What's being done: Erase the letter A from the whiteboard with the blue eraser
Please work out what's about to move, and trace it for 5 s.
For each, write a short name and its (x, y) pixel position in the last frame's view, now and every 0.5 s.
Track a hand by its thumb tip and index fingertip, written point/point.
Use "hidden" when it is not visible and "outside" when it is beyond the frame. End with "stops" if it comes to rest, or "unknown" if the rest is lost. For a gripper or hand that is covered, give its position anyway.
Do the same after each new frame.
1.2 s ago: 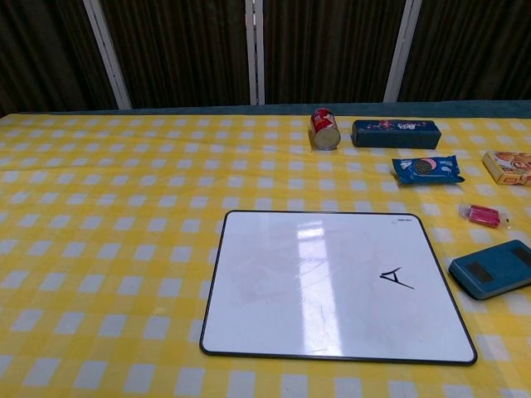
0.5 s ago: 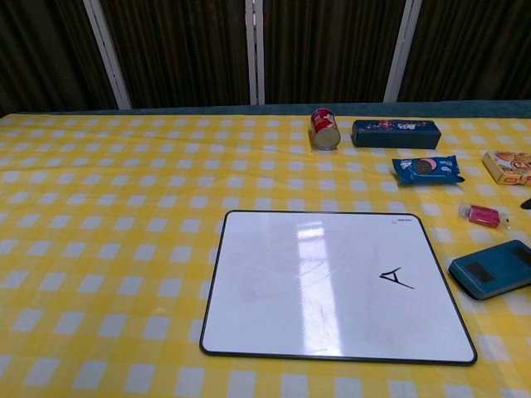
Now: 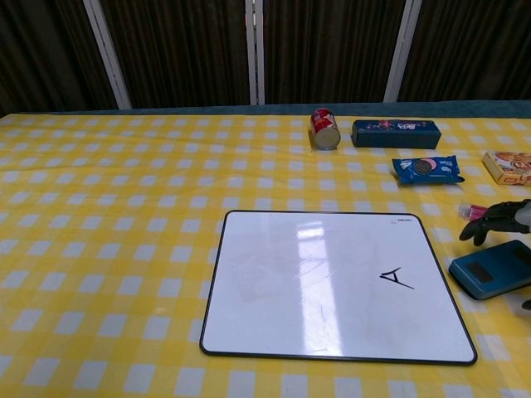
blue whiteboard eraser: (498, 269) (497, 269) (480, 261) (441, 250) (399, 251) (410, 295) (410, 277) (404, 256) (405, 287) (403, 292) (399, 248)
right robot hand: (523, 306)/(461, 238) (508, 296)/(467, 248) (483, 280)/(457, 242) (440, 268)/(417, 231) (395, 268)/(377, 235) (408, 315)/(382, 278) (407, 295)/(385, 260) (399, 272)/(382, 239) (401, 307)/(378, 270) (398, 314)/(374, 275) (391, 266)/(376, 231)

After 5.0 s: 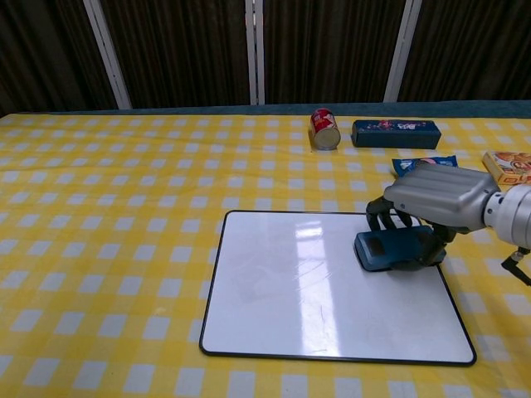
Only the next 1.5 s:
blue whiteboard eraser: (399, 248) (417, 284) (486, 245) (497, 248)
right robot hand: (391, 266)/(376, 231) (415, 305)/(388, 265) (481, 262)/(460, 225) (524, 254)/(471, 177)

